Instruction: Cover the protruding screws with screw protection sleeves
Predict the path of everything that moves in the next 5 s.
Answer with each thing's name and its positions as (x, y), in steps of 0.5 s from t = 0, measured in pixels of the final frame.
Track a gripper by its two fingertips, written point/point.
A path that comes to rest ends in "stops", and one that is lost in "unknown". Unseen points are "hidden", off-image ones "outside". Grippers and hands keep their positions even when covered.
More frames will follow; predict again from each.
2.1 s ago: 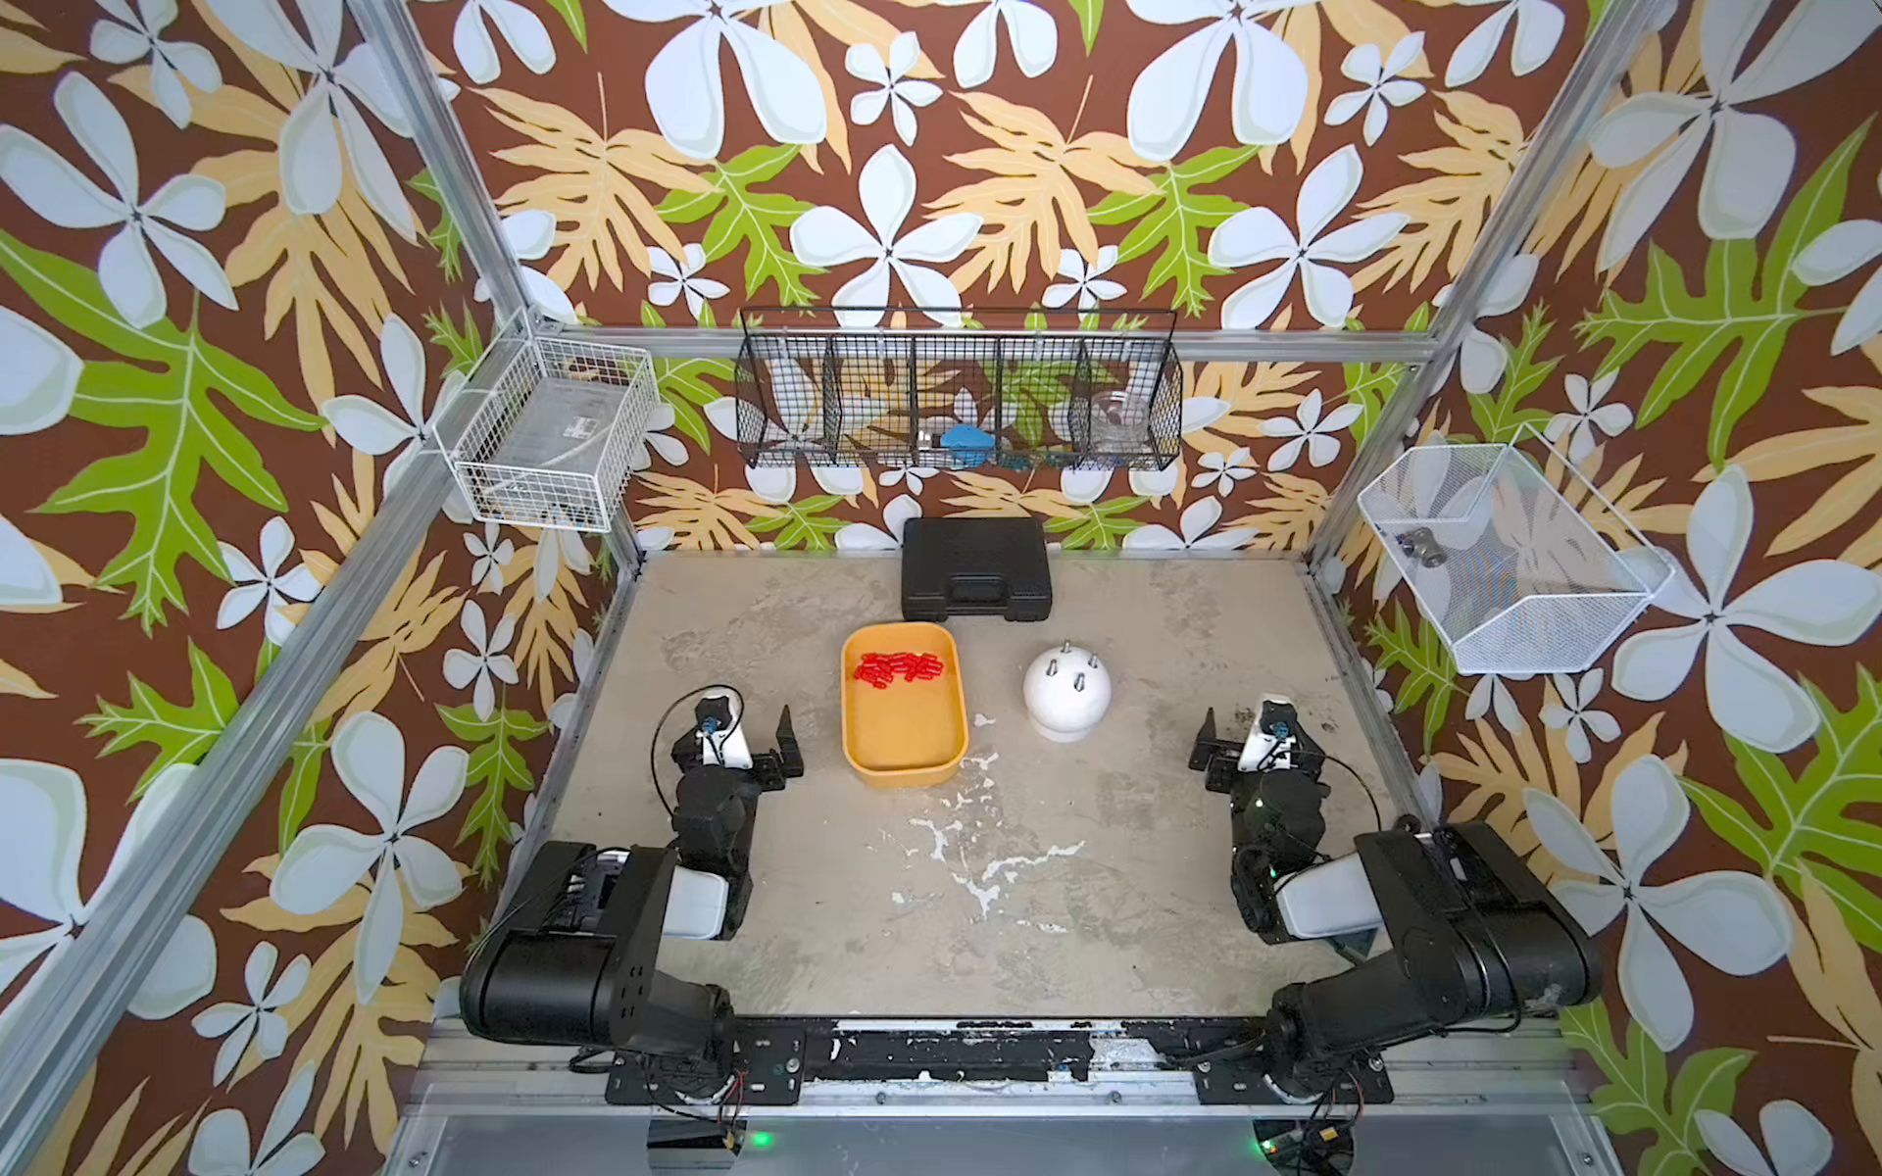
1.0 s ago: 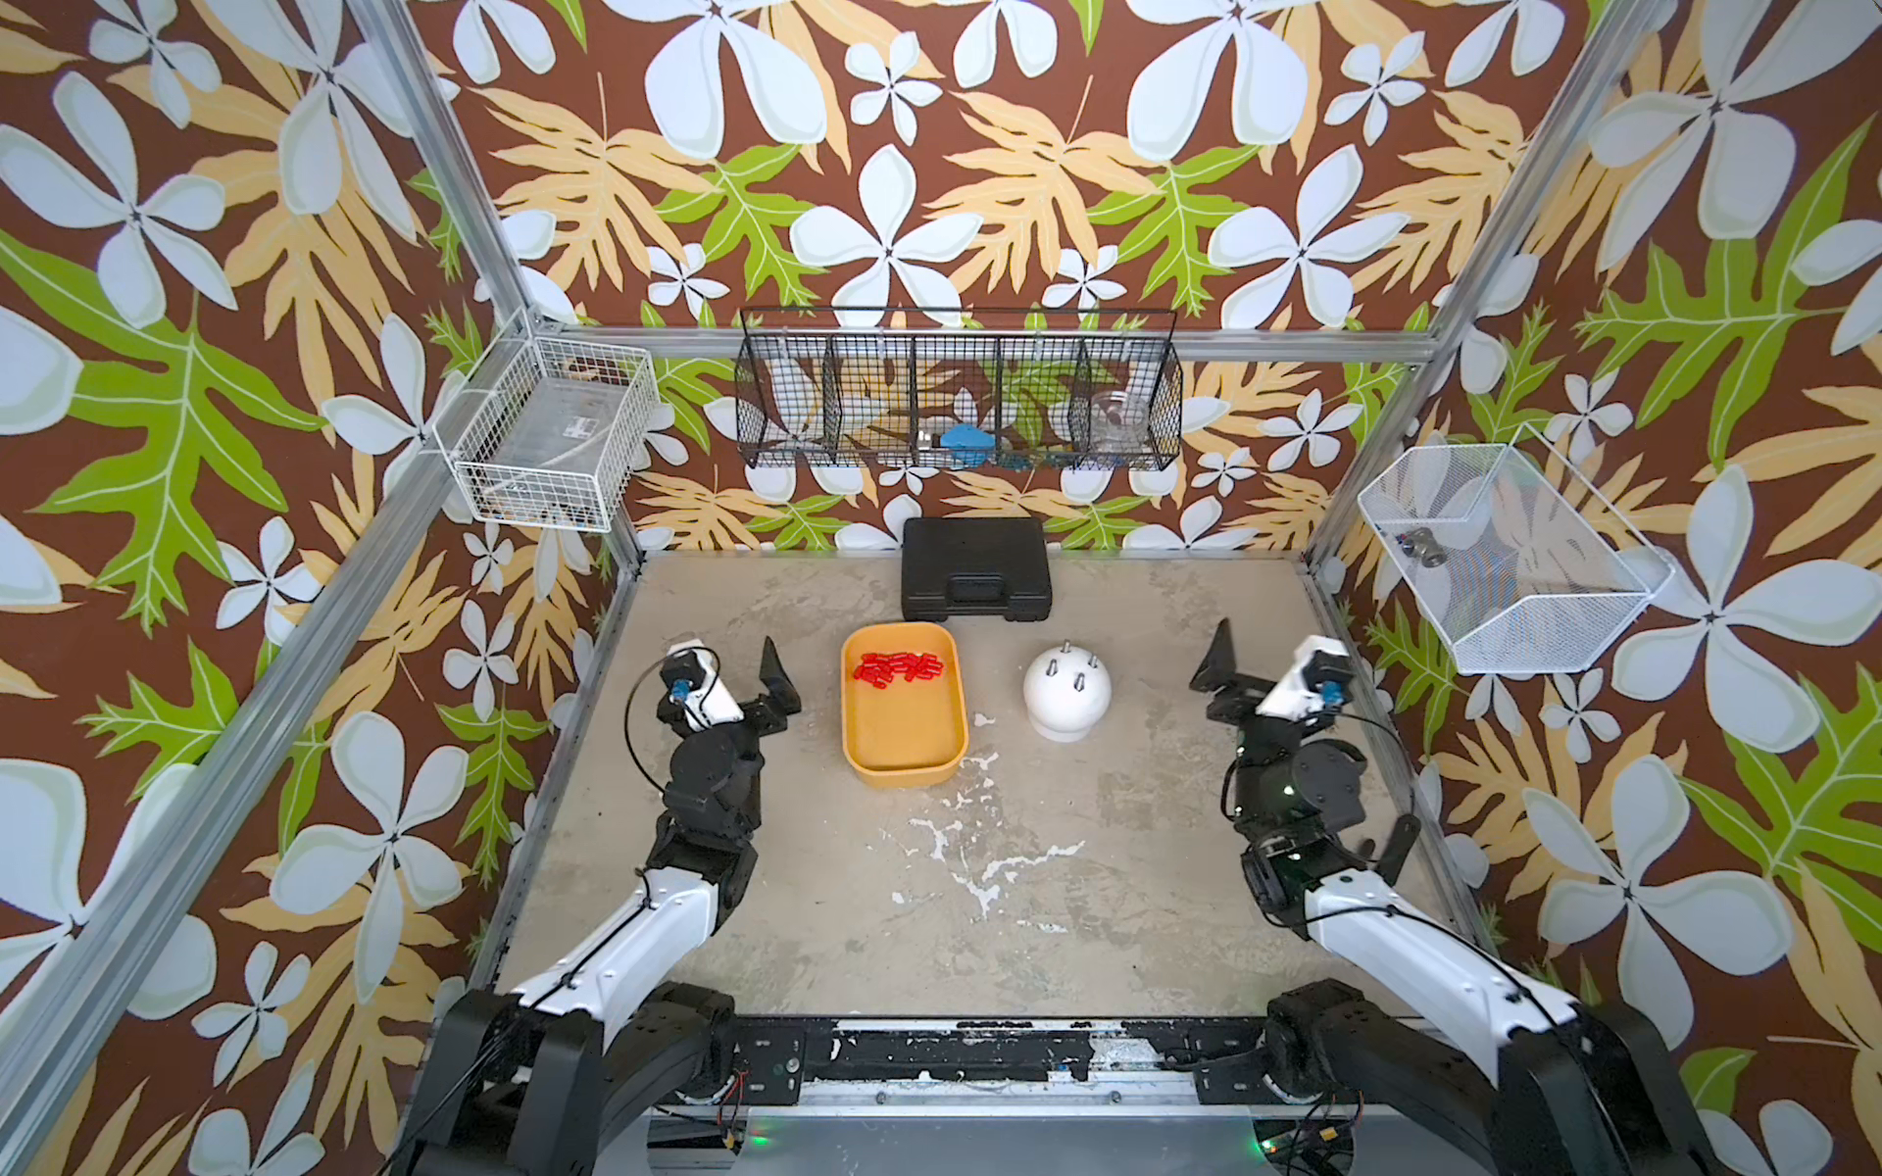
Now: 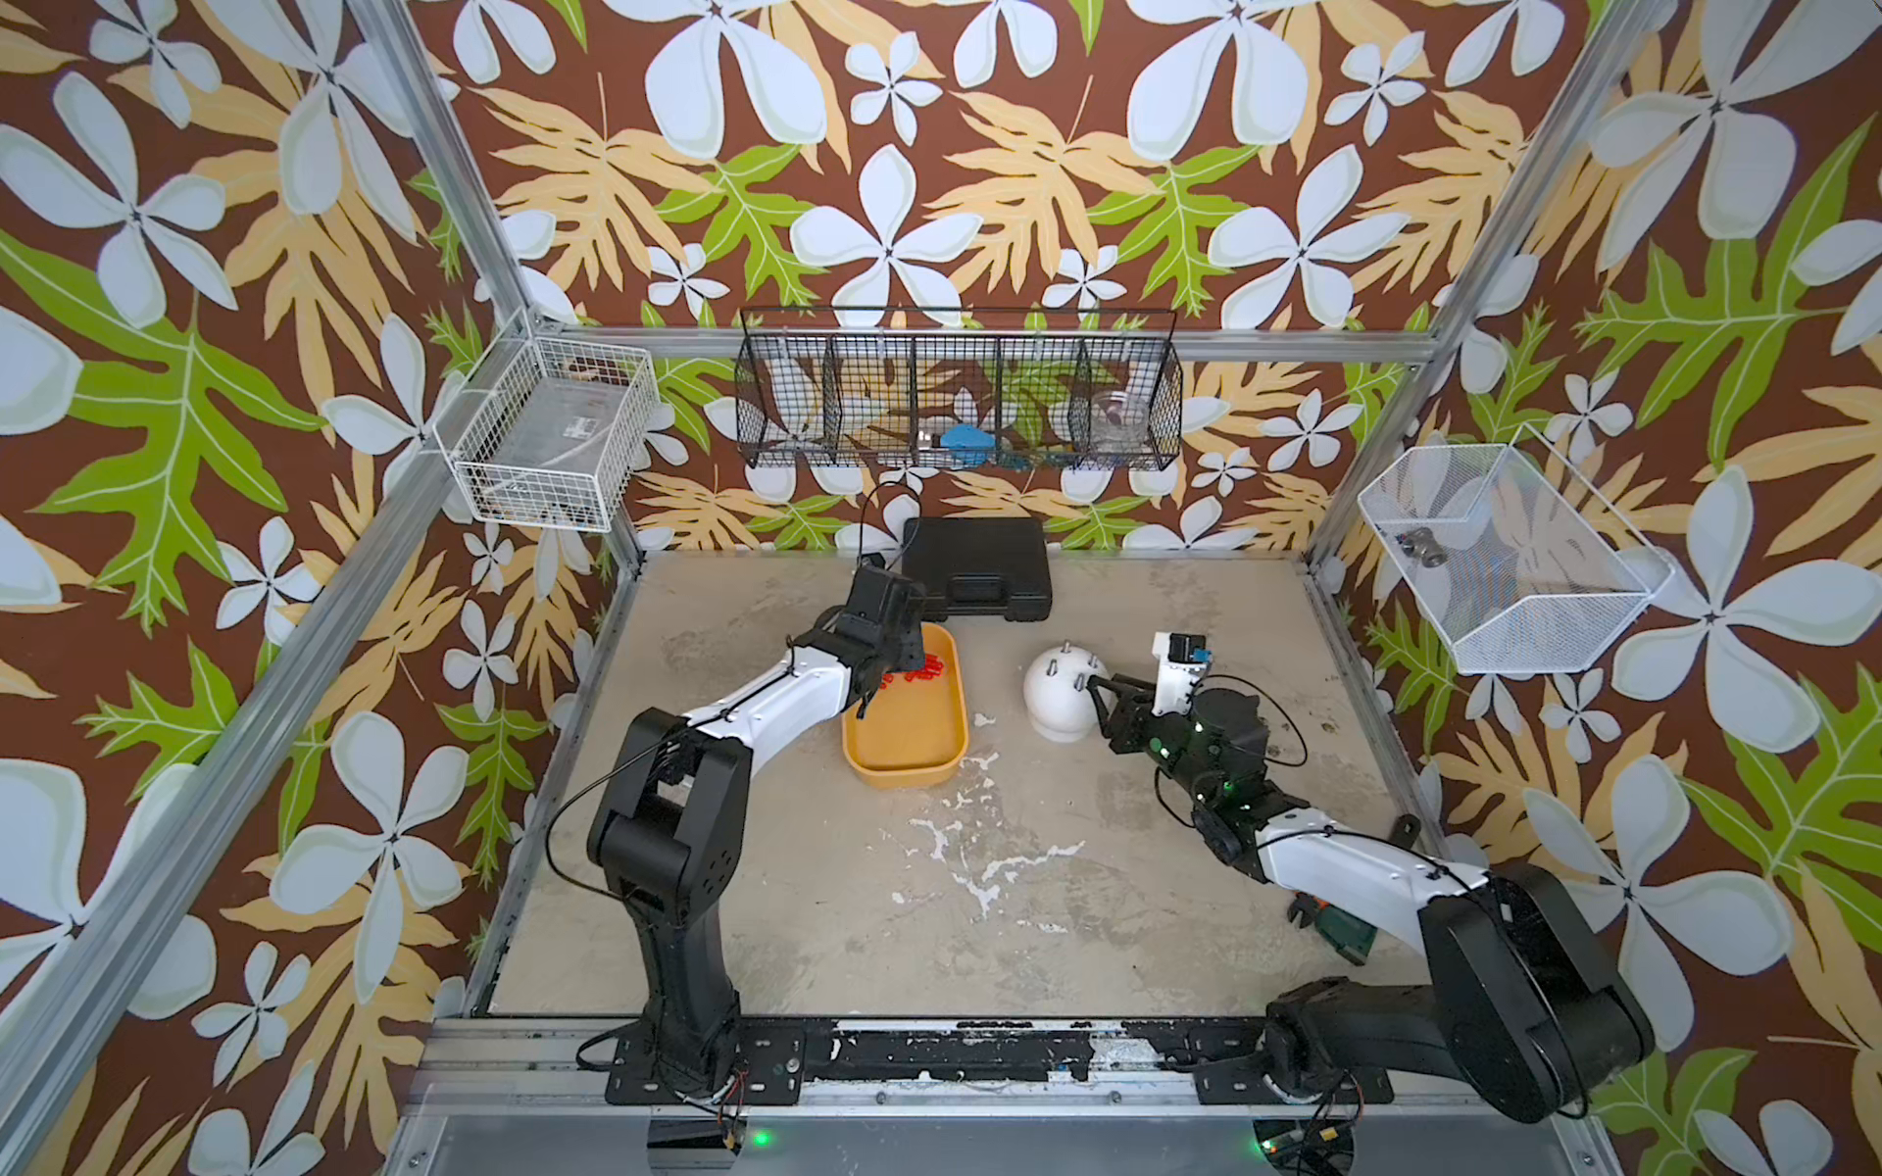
robot's left gripper: (879, 639)/(915, 636) (896, 655)/(921, 653) (902, 665)/(918, 665) (909, 662)/(918, 662) (915, 644)/(917, 644) (912, 655)/(925, 656) (911, 657)/(926, 658) (910, 664)/(924, 665) stops

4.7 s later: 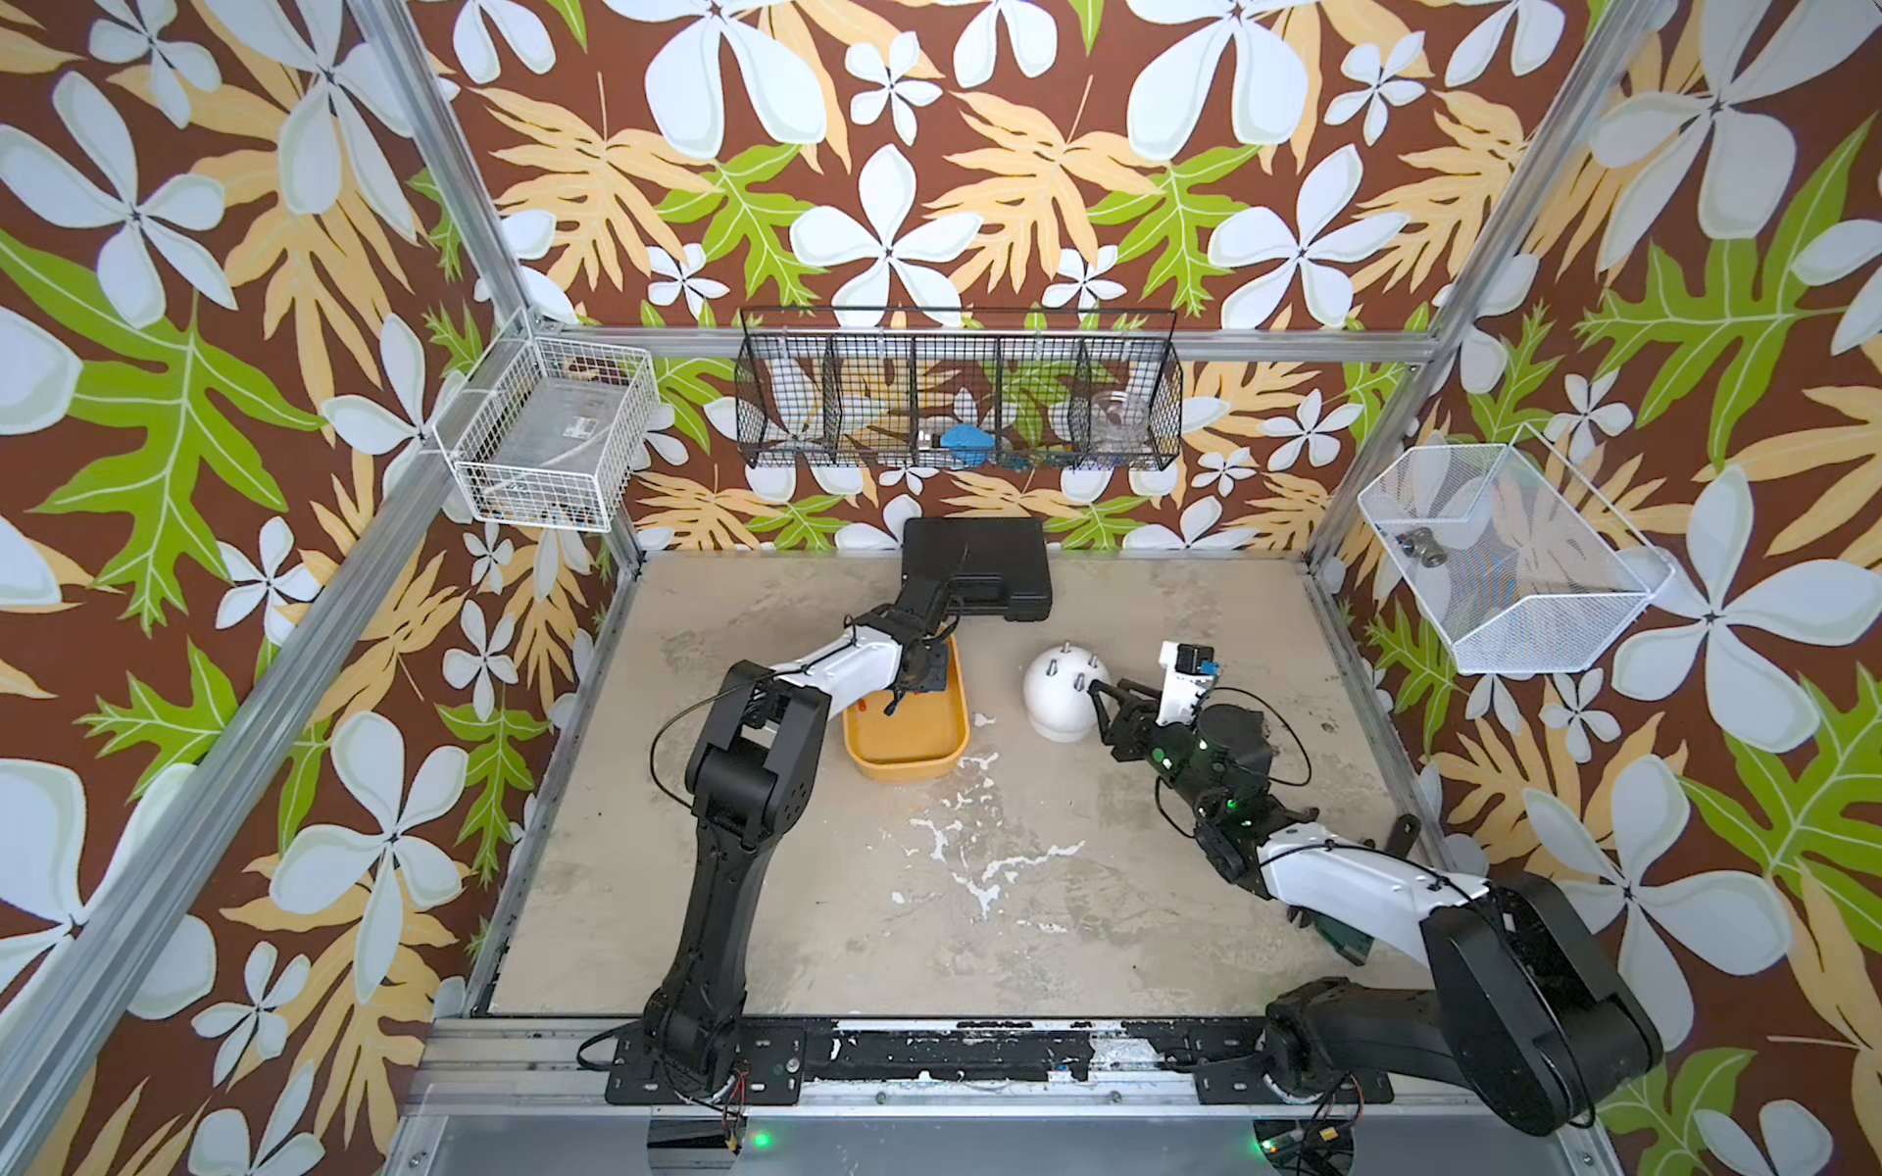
red screw protection sleeve: hidden (929, 700) (938, 723) (942, 734) stops

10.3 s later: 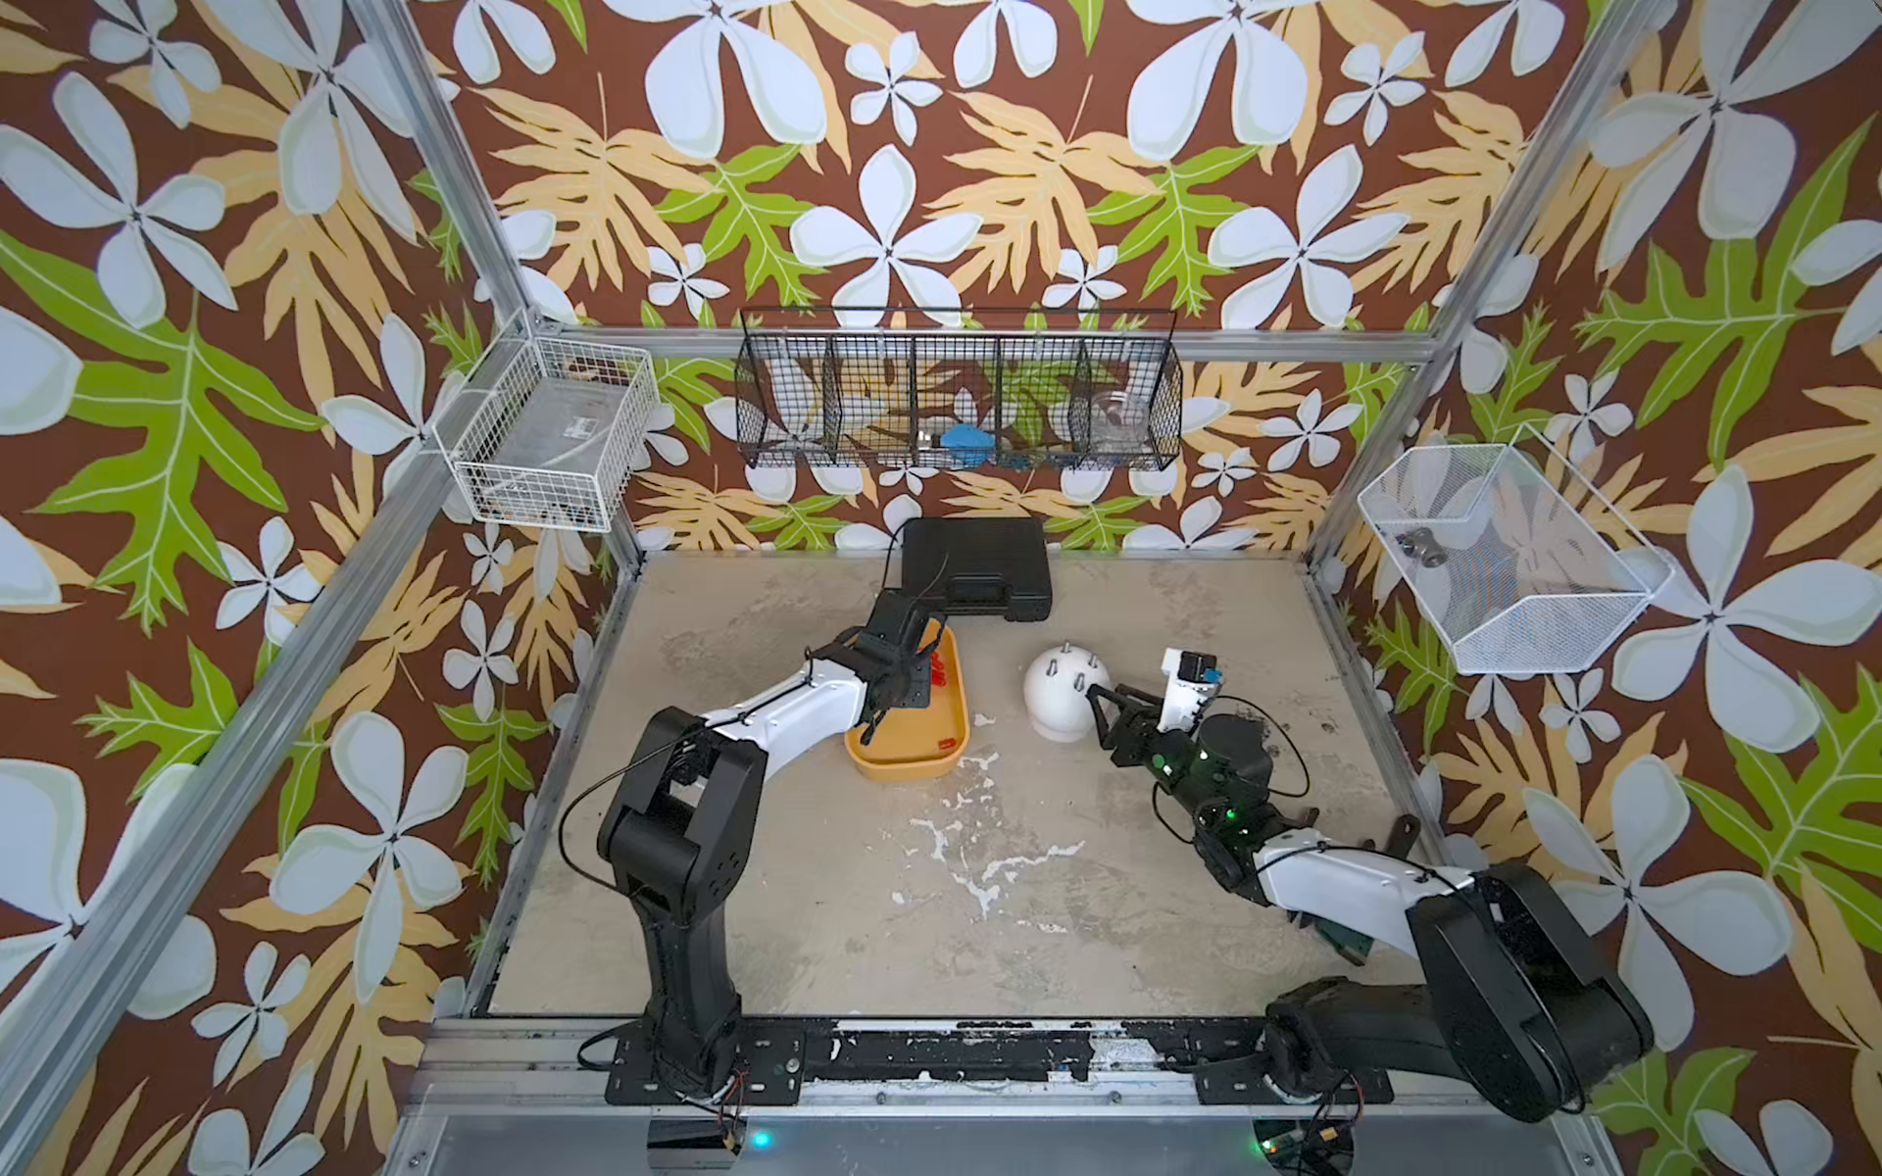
robot's left gripper: (903, 679)/(906, 679) (963, 736)/(966, 737) (978, 836)/(980, 838) (993, 848)/(997, 859) (910, 740)/(950, 770) (834, 778)/(879, 777) (831, 809)/(869, 805) (820, 802)/(855, 810) stops
robot's right gripper: (1091, 689)/(1117, 689) (1101, 673)/(1123, 672) (1121, 772)/(1148, 772) (1104, 791)/(1134, 786) (1052, 797)/(1074, 779) (973, 840)/(992, 814) (1002, 876)/(1015, 859) (1008, 863)/(1009, 862) (1004, 873)/(1005, 872) (1001, 846)/(1002, 846) (993, 816)/(994, 815)

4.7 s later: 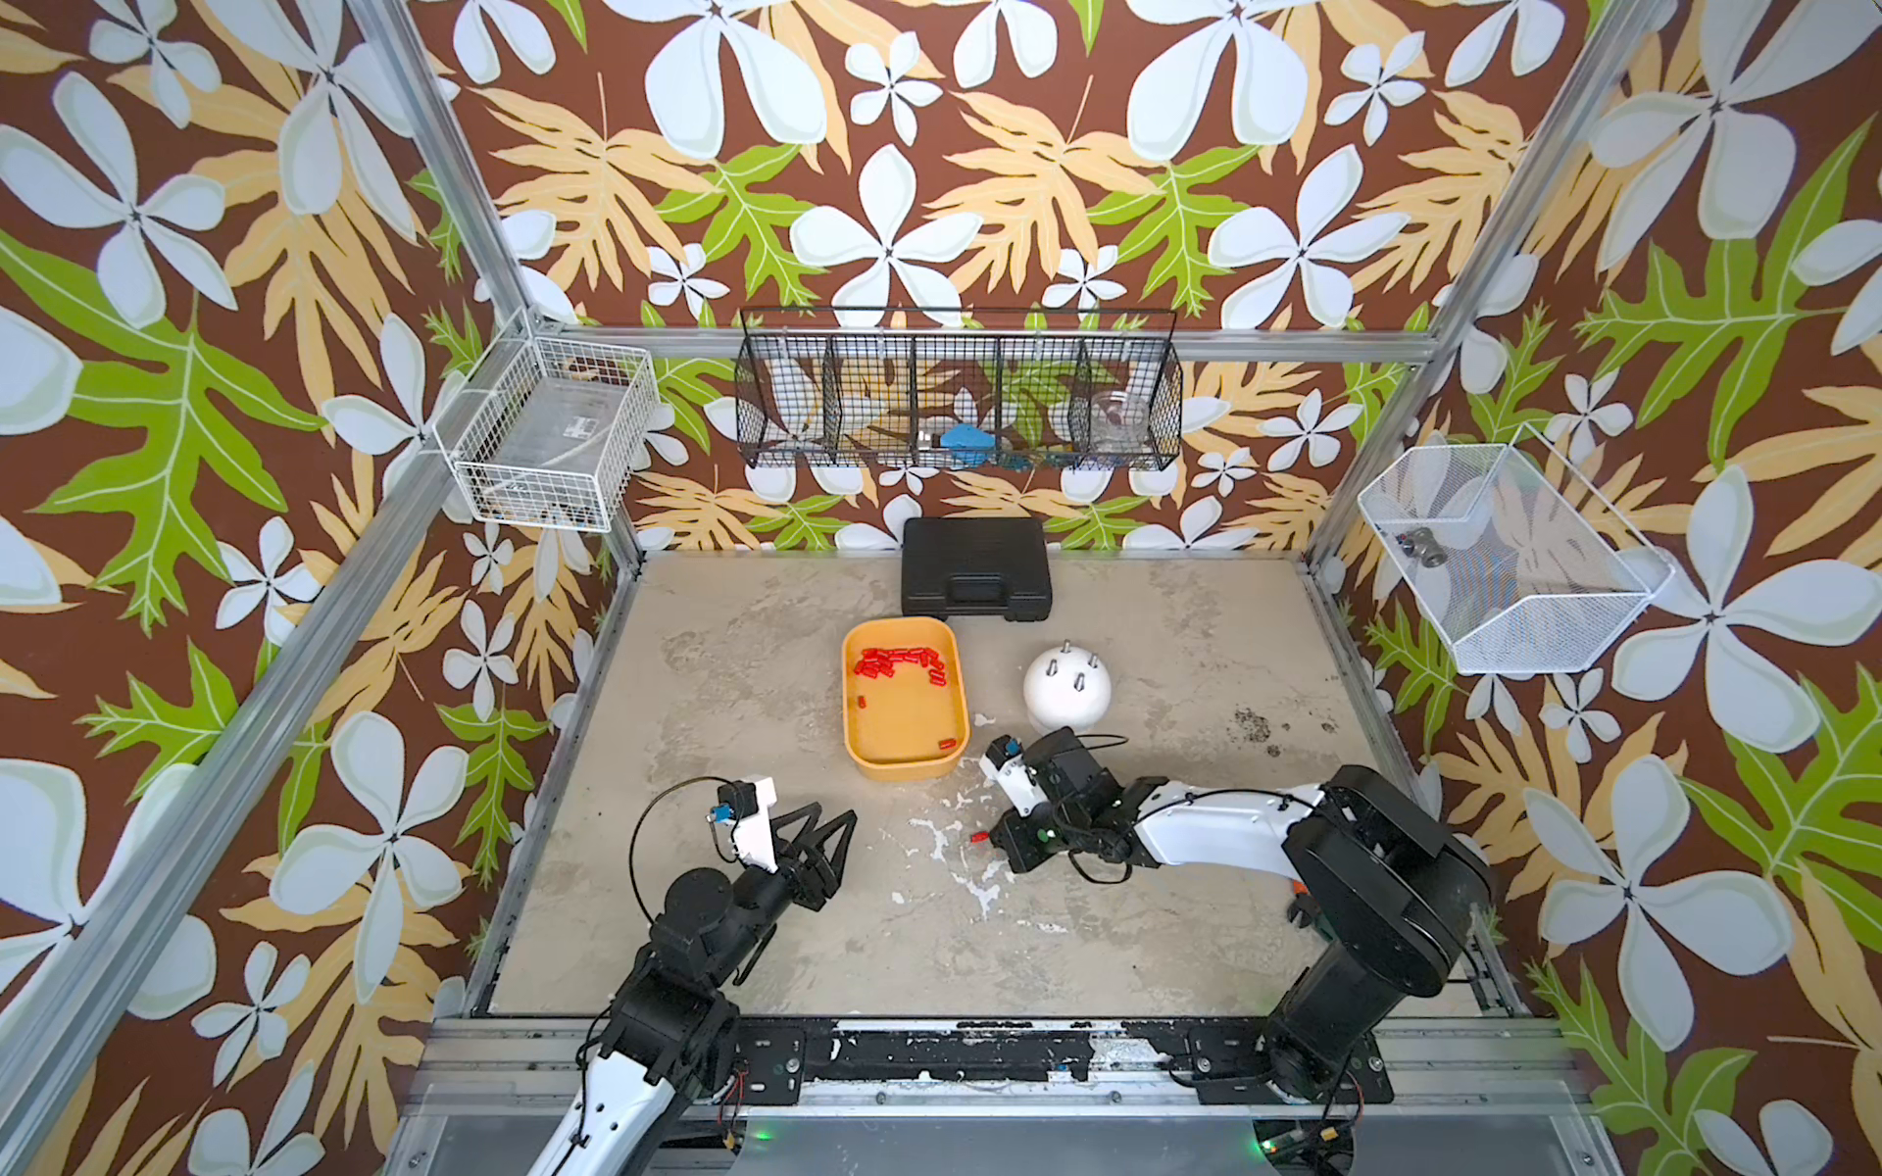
robot's right gripper: (993, 839)/(993, 839) (1006, 784)/(1030, 778) (977, 815)/(1008, 820) (965, 826)/(997, 835) (971, 826)/(986, 830) (999, 825)/(1009, 825) (1001, 807)/(1033, 802) (987, 821)/(1019, 817) (990, 819)/(1012, 818) stops

